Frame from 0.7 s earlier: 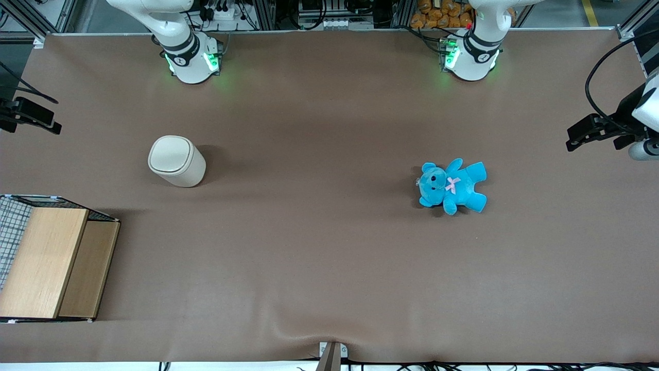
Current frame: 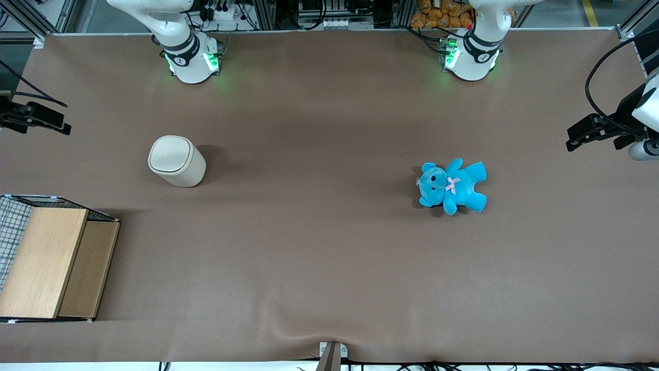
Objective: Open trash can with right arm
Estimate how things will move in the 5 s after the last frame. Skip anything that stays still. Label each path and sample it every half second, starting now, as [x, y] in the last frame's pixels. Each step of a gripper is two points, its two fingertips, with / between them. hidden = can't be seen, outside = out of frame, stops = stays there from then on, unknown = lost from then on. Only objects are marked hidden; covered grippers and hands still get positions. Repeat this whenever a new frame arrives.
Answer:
left gripper: [70, 127]/[69, 134] [102, 129]/[101, 135] [131, 131]/[130, 136] [144, 134]/[143, 139] [156, 138]/[155, 143] [158, 143]/[157, 148] [160, 146]/[159, 151] [154, 144]/[153, 149] [145, 141]/[144, 146] [139, 140]/[139, 146] [110, 137]/[109, 143]

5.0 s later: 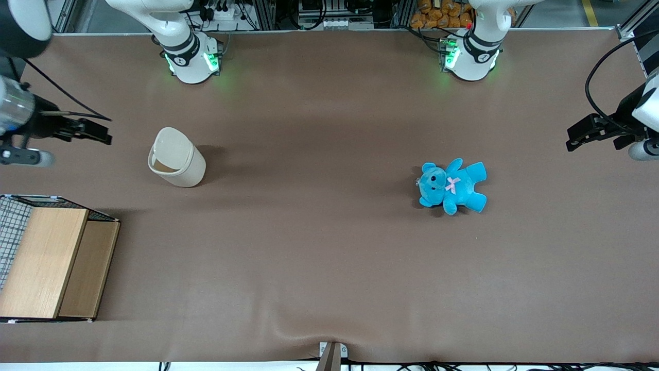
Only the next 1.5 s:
left gripper: [111, 137]/[110, 143] [81, 132]/[79, 139] [63, 129]/[60, 136] [60, 128]/[57, 135]

